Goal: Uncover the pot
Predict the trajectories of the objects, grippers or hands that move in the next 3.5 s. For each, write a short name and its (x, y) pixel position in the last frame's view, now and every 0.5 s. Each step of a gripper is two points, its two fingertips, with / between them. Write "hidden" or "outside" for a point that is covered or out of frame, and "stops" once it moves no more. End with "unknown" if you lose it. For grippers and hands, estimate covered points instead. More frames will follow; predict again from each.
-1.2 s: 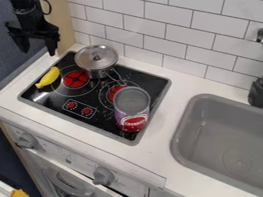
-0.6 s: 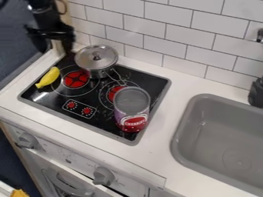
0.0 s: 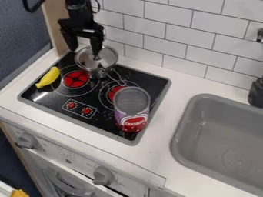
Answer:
silver pot lid: (97, 57) (97, 57) (96, 58) (90, 55) (68, 56) (53, 79) (57, 95) (62, 99)
black robot gripper: (73, 51)/(96, 56) (84, 57)/(102, 59) (89, 59)/(100, 59) (86, 56)/(93, 56) (65, 57)/(72, 57) (47, 81)/(55, 81) (50, 96)/(59, 96) (53, 99)/(65, 100)

